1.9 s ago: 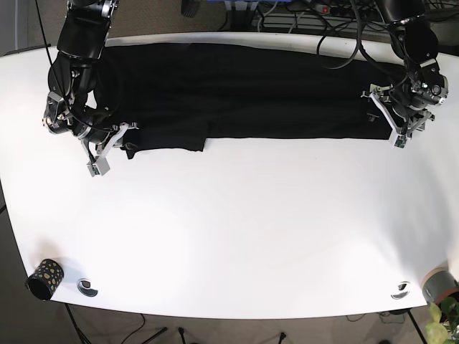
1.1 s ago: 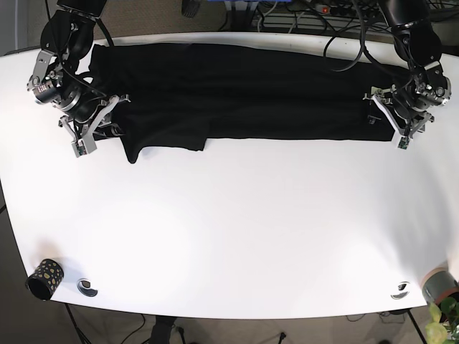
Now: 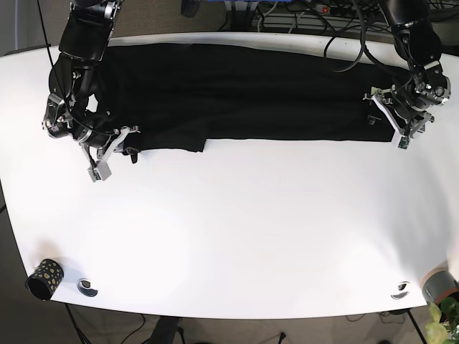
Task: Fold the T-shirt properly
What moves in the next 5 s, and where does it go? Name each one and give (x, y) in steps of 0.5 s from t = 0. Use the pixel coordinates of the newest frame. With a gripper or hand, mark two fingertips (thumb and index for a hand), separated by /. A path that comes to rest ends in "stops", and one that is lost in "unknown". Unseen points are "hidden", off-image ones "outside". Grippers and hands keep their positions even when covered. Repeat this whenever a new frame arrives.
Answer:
black T-shirt with sun print: (240, 95) (242, 97) (240, 97) (240, 96) (241, 98) (244, 103) (247, 106) (247, 106) (247, 105) (229, 105) (211, 106)
robot's left gripper: (395, 129)/(371, 122) (394, 127)/(371, 120) (394, 127)/(371, 120) (394, 128)/(371, 120) (394, 128)/(371, 121) (393, 127)/(369, 119) (433, 129)/(403, 126) (417, 110)/(390, 110) (386, 109)/(384, 109) (357, 122)/(354, 121) (289, 121)/(286, 119)
robot's right gripper: (136, 150)/(132, 151) (119, 147)/(118, 148) (122, 114)/(121, 114) (103, 97)/(83, 96) (148, 97)/(127, 102) (143, 104)/(124, 104) stops

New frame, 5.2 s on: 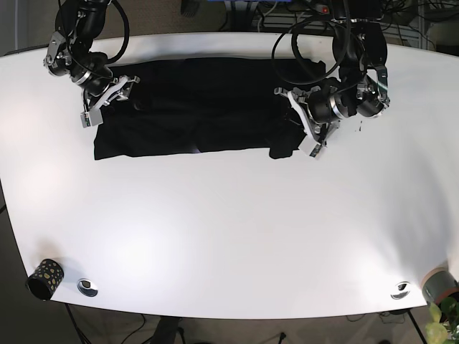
black T-shirt with sun print: (208, 107) (208, 107) (208, 107) (207, 107) (206, 107) (206, 106) (206, 105) (197, 112) (176, 126) (181, 127) (182, 126)
robot's left gripper: (280, 126)/(277, 125) (268, 123)/(255, 114) (228, 130)/(214, 119) (294, 130)/(279, 122) (313, 106)/(310, 104) (313, 100)/(310, 98) (315, 102)/(312, 100) (294, 107)/(291, 105) (232, 113)/(229, 112) (222, 113)/(219, 111) (221, 113)/(218, 111)
robot's right gripper: (144, 104)/(125, 105) (144, 106)/(124, 107) (143, 107)/(124, 107) (140, 119)/(120, 121) (86, 143)/(64, 135) (110, 129)/(92, 121) (124, 124)/(112, 119) (109, 127)/(107, 127) (128, 141)/(125, 142) (161, 133)/(158, 135) (179, 134)/(172, 138)

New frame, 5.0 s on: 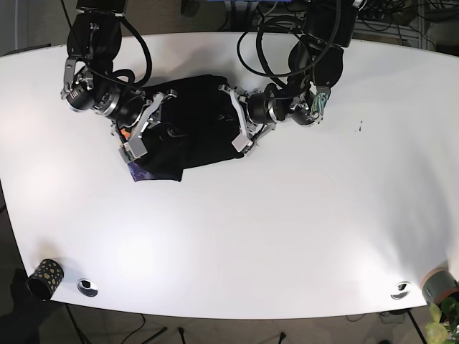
black T-shirt with sun print: (182, 126) (182, 125) (181, 125) (181, 125) (181, 125) (180, 125) (186, 117) (204, 105) (205, 107) (211, 118) (217, 129)
robot's left gripper: (221, 113)/(218, 111) (221, 115)/(218, 113) (221, 128)/(219, 125) (295, 141)/(292, 139) (306, 138)/(303, 135) (279, 130)/(276, 127) (278, 131)/(276, 127) (254, 130)/(252, 126) (200, 107)/(199, 102) (229, 79)/(227, 75) (275, 142)/(272, 139)
robot's right gripper: (179, 134)/(172, 138) (207, 132)/(177, 146) (184, 135)/(157, 148) (225, 128)/(201, 143) (237, 132)/(212, 151) (196, 102)/(182, 110) (245, 74)/(234, 84) (200, 109)/(187, 118) (156, 149)/(143, 155) (153, 142)/(140, 149) (154, 134)/(140, 141)

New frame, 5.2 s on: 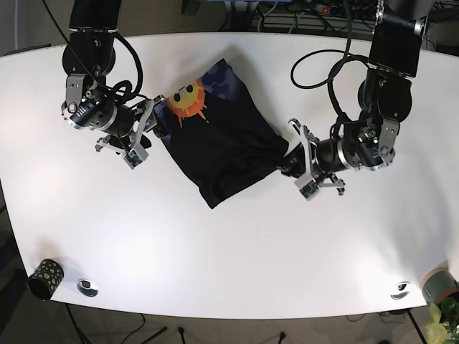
black T-shirt with sun print: (219, 133) (219, 133) (262, 138) (262, 139) (271, 143) (325, 157) (400, 153) (445, 130) (447, 125) stops
navy T-shirt with white stripes: hidden hidden hidden hidden hidden hidden hidden hidden hidden (338, 338) (326, 337)
robot's left gripper: (284, 171)/(281, 168) (262, 142)/(259, 138) (267, 155)/(251, 143) (280, 167)/(261, 159) (261, 156)/(244, 147) (329, 161)/(312, 156) (416, 153)/(401, 150) outside/(451, 129) outside/(450, 152) (424, 187)/(407, 181) (357, 169)/(338, 163)
robot's right gripper: (160, 135)/(146, 144) (154, 128)/(140, 137) (229, 99)/(217, 111) (215, 111)/(202, 122) (201, 117)/(188, 127) (193, 120)/(180, 130) (194, 126)/(180, 137) (194, 125)/(180, 136) (192, 128)/(178, 138) (172, 144)/(157, 155) (151, 151)/(135, 159)

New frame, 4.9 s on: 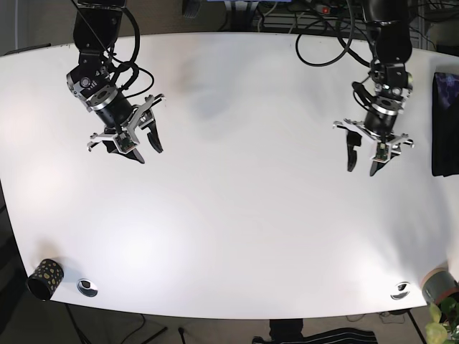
navy T-shirt with white stripes: (326, 338) (326, 335) (330, 332) (299, 258) (220, 169) (214, 166) (217, 172) (220, 178) (225, 190) (228, 191) (229, 188)
hand on the left: outside outside outside outside (112, 266)/(96, 257) (131, 260)/(110, 250) (158, 273)/(137, 253) (177, 297)/(154, 278) (163, 271)/(143, 250) (148, 216)/(124, 192) (151, 207)/(125, 183)
hand on the right: outside outside outside outside (254, 248)/(262, 223) (339, 240)/(350, 222) (343, 255)/(348, 242) (330, 268)/(341, 252) (325, 259)/(351, 239) (331, 251)/(354, 230) (357, 226)/(376, 206)
robot's left gripper: (368, 173)/(349, 168) (313, 119)/(293, 111) (324, 66)/(304, 58) (346, 21)/(326, 17) (349, 6)/(331, 3) (353, 33)/(333, 29) (355, 60)/(334, 56) (361, 101)/(328, 95) (362, 119)/(331, 108) (367, 114)/(336, 102) (366, 114)/(335, 102)
robot's right gripper: (155, 151)/(139, 160) (129, 117)/(113, 123) (135, 54)/(118, 59) (146, 1)/(130, 5) outside (129, 16)/(113, 18) (120, 55)/(105, 57) (109, 82)/(87, 82) (101, 85)/(85, 80) (110, 83)/(95, 77) (136, 75)/(121, 70)

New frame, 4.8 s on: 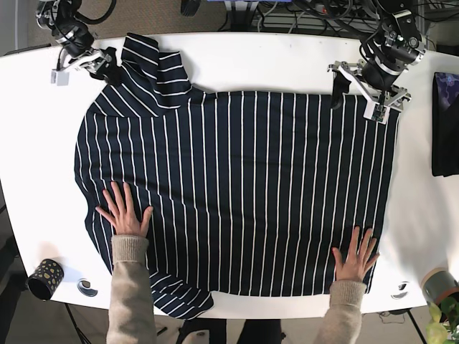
navy T-shirt with white stripes: (229, 188) (229, 188) (229, 188) (229, 188) (229, 188) (229, 188) (229, 188) (229, 188) (227, 187) (227, 167) (228, 158)
hand on the right: (334, 248)/(356, 227) (383, 200)/(399, 182) (432, 152)/(442, 137) outside outside outside outside outside outside outside outside
robot's left gripper: (366, 114)/(335, 103) (366, 114)/(335, 103) (366, 115)/(335, 104) (397, 106)/(364, 103) (409, 98)/(378, 98) (408, 96)/(379, 100) (406, 104)/(379, 109) (387, 107)/(384, 108) (385, 108)/(384, 108) (392, 90)/(391, 90) (399, 66)/(398, 66)
robot's right gripper: (116, 82)/(103, 76) (142, 75)/(128, 70) (134, 72)/(133, 72) (134, 72)/(133, 71) (133, 74)/(132, 74) (132, 74)/(131, 74) (132, 74)/(131, 74) (131, 74)/(131, 74) (122, 76)/(122, 76) (122, 49)/(121, 49) (117, 37)/(116, 37)

